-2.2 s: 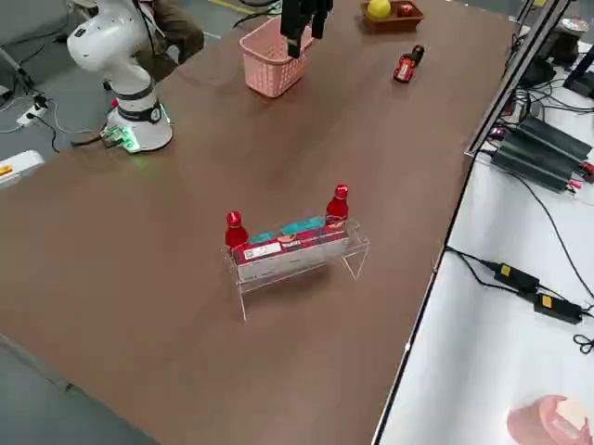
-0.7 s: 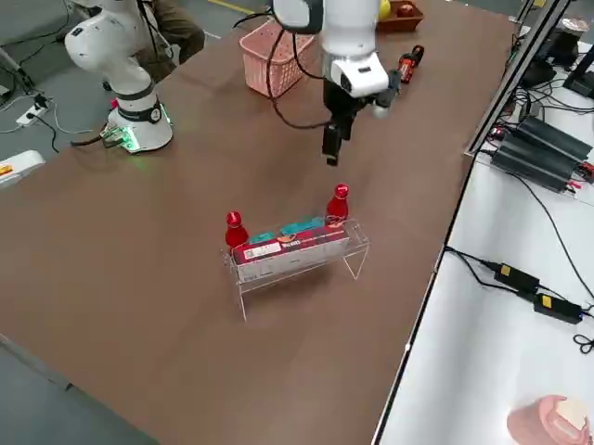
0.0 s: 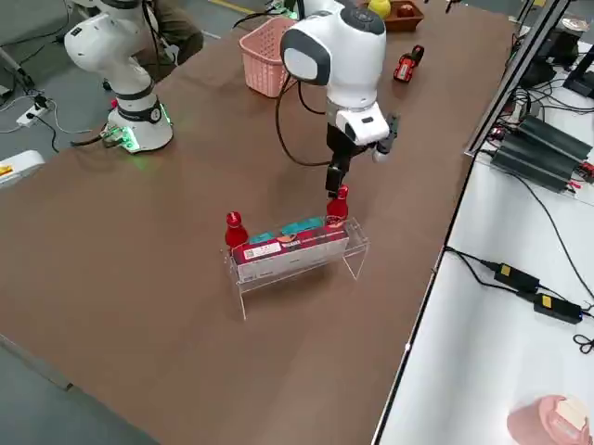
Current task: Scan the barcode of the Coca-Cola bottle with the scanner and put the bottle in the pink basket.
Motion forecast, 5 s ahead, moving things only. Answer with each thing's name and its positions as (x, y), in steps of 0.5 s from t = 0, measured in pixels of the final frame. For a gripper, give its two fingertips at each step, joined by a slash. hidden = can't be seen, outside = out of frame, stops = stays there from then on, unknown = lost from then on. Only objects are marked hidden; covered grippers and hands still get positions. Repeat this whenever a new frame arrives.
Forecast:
red Coca-Cola bottle: (337, 212) (337, 212) (337, 212) (337, 212) (337, 212) (337, 212) (337, 212) (338, 212) (337, 198) (336, 164) (334, 129)
left gripper: (332, 197)/(344, 170) (334, 200)/(345, 175) (335, 203)/(345, 180) (336, 203)/(344, 188) (336, 204)/(344, 189) (335, 205)/(344, 190) (335, 206)/(343, 190) (336, 205)/(342, 193) (336, 190)/(341, 180) (335, 154)/(340, 144) (334, 118)/(340, 108)
right gripper: (426, 3)/(446, 13) (416, 23)/(436, 33) (407, 41)/(427, 49) (400, 49)/(421, 56) (399, 50)/(421, 57) (398, 51)/(420, 58) (397, 53)/(419, 59) (398, 56)/(417, 62) (399, 57)/(416, 62) (402, 53)/(417, 58) (405, 49)/(419, 54)

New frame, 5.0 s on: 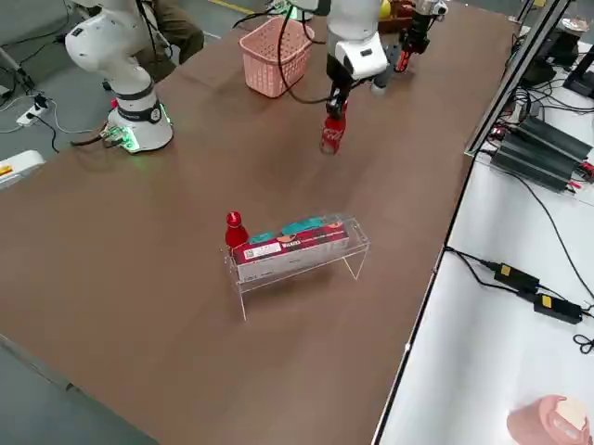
red Coca-Cola bottle: (334, 129) (351, 99) (368, 70) (373, 62) (376, 59) (379, 57) (381, 56) (383, 54) (386, 55) stops
red and black barcode scanner: (405, 56) (411, 51) (416, 46) (418, 39) (417, 35) (414, 38) stops
left gripper: (334, 118)/(340, 108) (349, 89)/(356, 81) (365, 60)/(373, 55) (368, 53)/(378, 48) (370, 52)/(380, 47) (373, 50)/(383, 45) (375, 48)/(386, 44) (377, 46)/(388, 43) (379, 47)/(390, 44) stops
right gripper: (405, 49)/(419, 54) (411, 45)/(425, 50) (417, 41)/(431, 45) (419, 40)/(432, 45) (419, 42)/(430, 47) (417, 46)/(426, 53) stops

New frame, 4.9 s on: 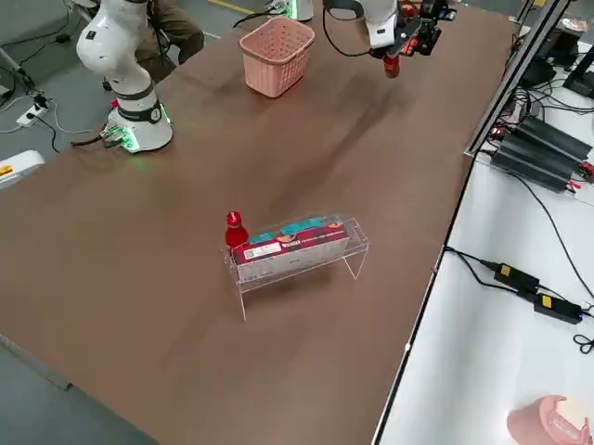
red Coca-Cola bottle: (391, 57) (386, 55) (381, 53) (364, 46) (329, 29) (293, 13) (288, 24) (289, 35) (289, 44) (289, 47) (289, 51)
red and black barcode scanner: (413, 40) (414, 40) (415, 39) (417, 41) (418, 47) (420, 53) (415, 61) (410, 65) stops
left gripper: (384, 49)/(394, 45) (381, 47)/(391, 44) (377, 46)/(387, 42) (361, 38)/(371, 35) (326, 22)/(336, 19) (292, 5)/(300, 3) (287, 11)/(294, 7) (288, 21)/(294, 16) (288, 30)/(294, 25) (288, 34)/(295, 29) (288, 39)/(295, 33)
right gripper: (417, 49)/(426, 56) (417, 49)/(427, 55) (418, 48)/(427, 55) (418, 48)/(428, 54) (418, 48)/(429, 54) (417, 48)/(430, 53) (412, 54)/(426, 59) (410, 58)/(423, 63) stops

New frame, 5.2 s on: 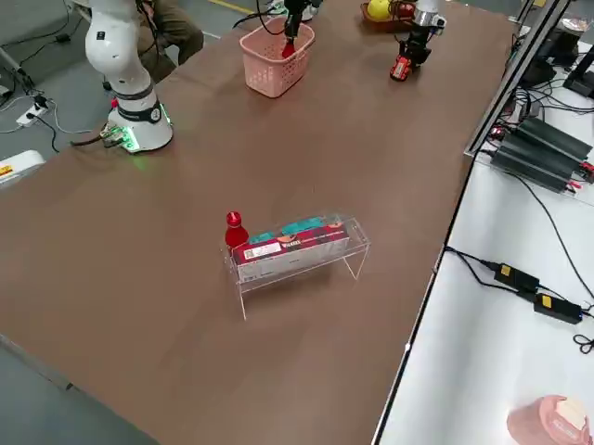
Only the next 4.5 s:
left gripper: (289, 41)/(295, 34) outside outside (323, 54)/(338, 36) (300, 52)/(322, 34) (289, 54)/(314, 35) (286, 58)/(311, 39) stops
right gripper: (406, 60)/(420, 66) (404, 59)/(423, 66) (416, 44)/(433, 52) (436, 19)/(448, 28) outside outside outside outside outside outside

